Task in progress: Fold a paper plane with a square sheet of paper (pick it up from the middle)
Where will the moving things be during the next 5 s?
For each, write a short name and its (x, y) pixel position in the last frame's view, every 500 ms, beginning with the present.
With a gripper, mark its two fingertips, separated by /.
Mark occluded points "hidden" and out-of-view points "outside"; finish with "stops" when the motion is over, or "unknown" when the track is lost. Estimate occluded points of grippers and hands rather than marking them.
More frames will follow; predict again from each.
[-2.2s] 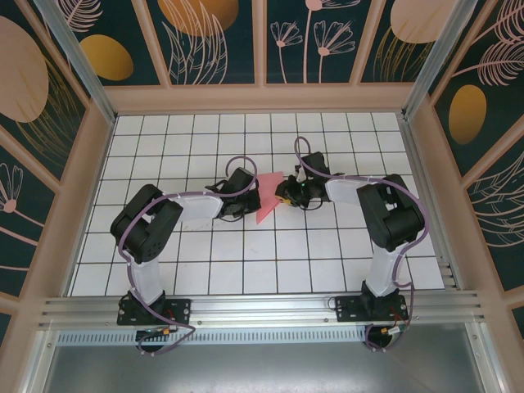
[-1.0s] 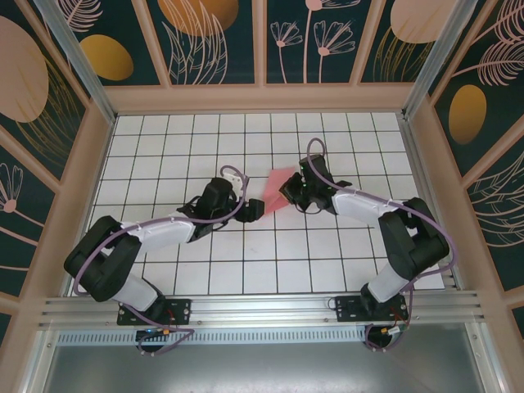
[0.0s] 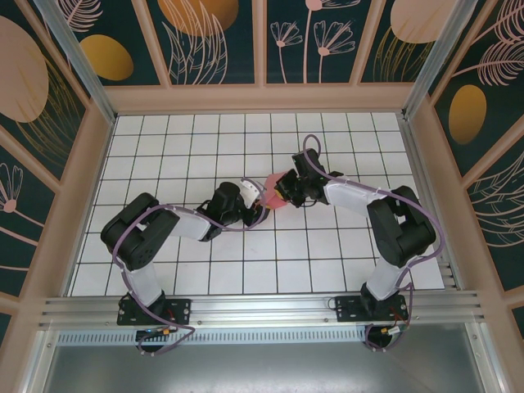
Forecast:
pink folded paper: (278, 191) (278, 195) (279, 199) stops
robot's left gripper: (260, 199)/(269, 208) (264, 201)/(267, 205) (268, 205)/(269, 206) (271, 210)/(271, 210) (271, 211)/(273, 212) (270, 210)/(274, 211) (265, 203)/(270, 203) (272, 205)/(273, 205) (272, 206)/(272, 206) (271, 207)/(271, 207) (268, 202)/(269, 202)
robot's right gripper: (277, 191)/(277, 192) (274, 191)/(278, 197) (281, 186)/(289, 193) (280, 197)/(287, 202) (279, 199)/(286, 205) (277, 200)/(285, 205) (276, 199)/(286, 205) (275, 200)/(286, 206) (276, 200)/(286, 206) (278, 201)/(286, 206) (279, 202)/(287, 207)

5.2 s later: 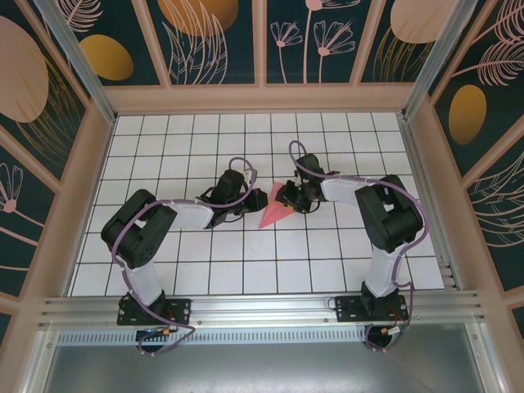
robot's left gripper: (267, 199)/(268, 199) (271, 205)/(272, 205) (269, 209)/(270, 209) stops
robot's right gripper: (279, 203)/(287, 207) (279, 203)/(287, 208) (280, 203)/(287, 208) (281, 204)/(287, 208) (280, 204)/(287, 208) (279, 204)/(287, 208) (279, 204)/(287, 208) (278, 203)/(287, 208) (279, 195)/(287, 199) (277, 200)/(278, 200) (279, 202)/(279, 202)

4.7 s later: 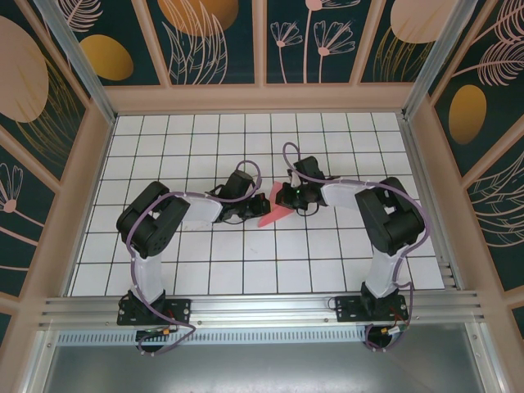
robot's right gripper: (277, 202)/(277, 202) (279, 202)/(279, 202) (291, 188)/(292, 188) (286, 184)/(286, 184) (292, 186)/(292, 186) (293, 182)/(294, 182) (278, 198)/(279, 198) stops

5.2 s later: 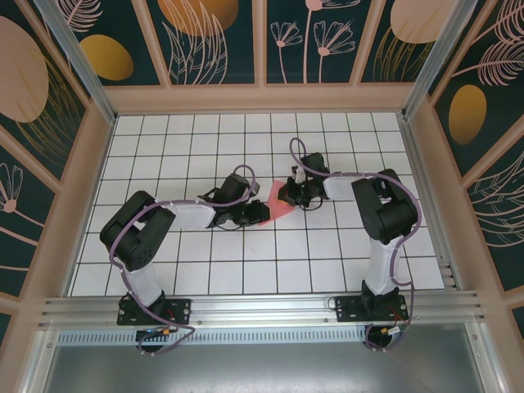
robot's left gripper: (266, 218)/(270, 217) (264, 221)/(268, 220) (264, 221)/(268, 220) (266, 216)/(271, 215) (267, 219)/(271, 218) (266, 220)/(270, 220) (264, 224)/(266, 224) (258, 229)/(260, 229) (267, 211)/(269, 210) (263, 219)/(264, 218) (263, 219)/(264, 219)

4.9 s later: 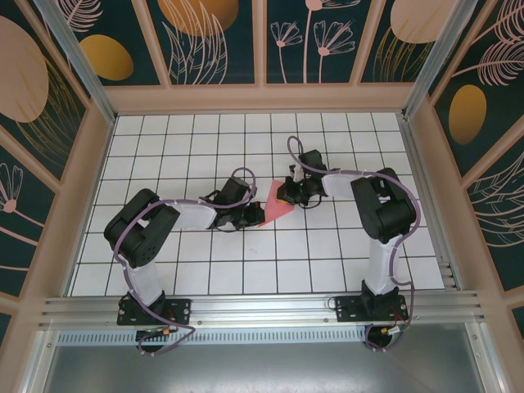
robot's left gripper: (263, 219)/(264, 219) (263, 219)/(263, 219) (263, 219)/(263, 219) (263, 219)/(263, 219) (263, 219)/(263, 219) (262, 219)/(263, 219) (261, 218)/(266, 217) (248, 189)/(269, 185) (232, 194)/(256, 187) (242, 198)/(261, 192) (254, 204)/(267, 199)
robot's right gripper: (277, 198)/(277, 198) (268, 212)/(268, 212) (269, 213)/(269, 213) (285, 194)/(286, 194) (268, 208)/(268, 208) (276, 203)/(276, 203) (299, 179)/(301, 181) (288, 191)/(297, 197) (285, 195)/(291, 200) (282, 193)/(288, 198) (279, 191)/(285, 196)

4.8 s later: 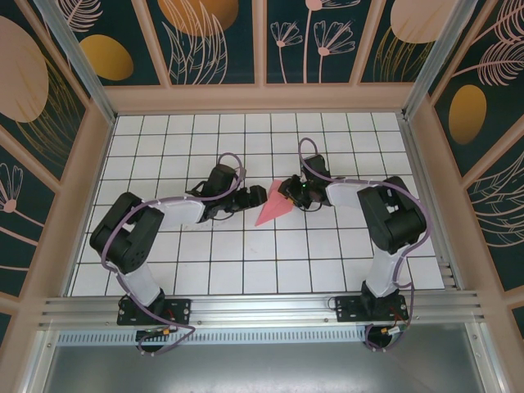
pink folded paper: (278, 201) (278, 201) (278, 201) (253, 179) (229, 157) (216, 165) (227, 177) (226, 181) (225, 181) (224, 182) (231, 185)
robot's left gripper: (249, 202)/(265, 197) (263, 199)/(271, 197) (270, 197)/(273, 196) (268, 191)/(269, 191) (229, 153)/(230, 153) (219, 172)/(219, 172) (233, 177)/(240, 180) (238, 163)/(262, 166) (173, 184)/(199, 174) (164, 193)/(189, 180) (173, 192)/(196, 179)
robot's right gripper: (280, 191)/(286, 196) (281, 187)/(287, 192) (291, 179)/(297, 184) (298, 176)/(305, 182) (306, 177)/(318, 189) (321, 180)/(333, 193) (323, 180)/(335, 193) (307, 183)/(318, 193) (234, 188)/(238, 190) (217, 190)/(220, 191) (228, 197)/(232, 198)

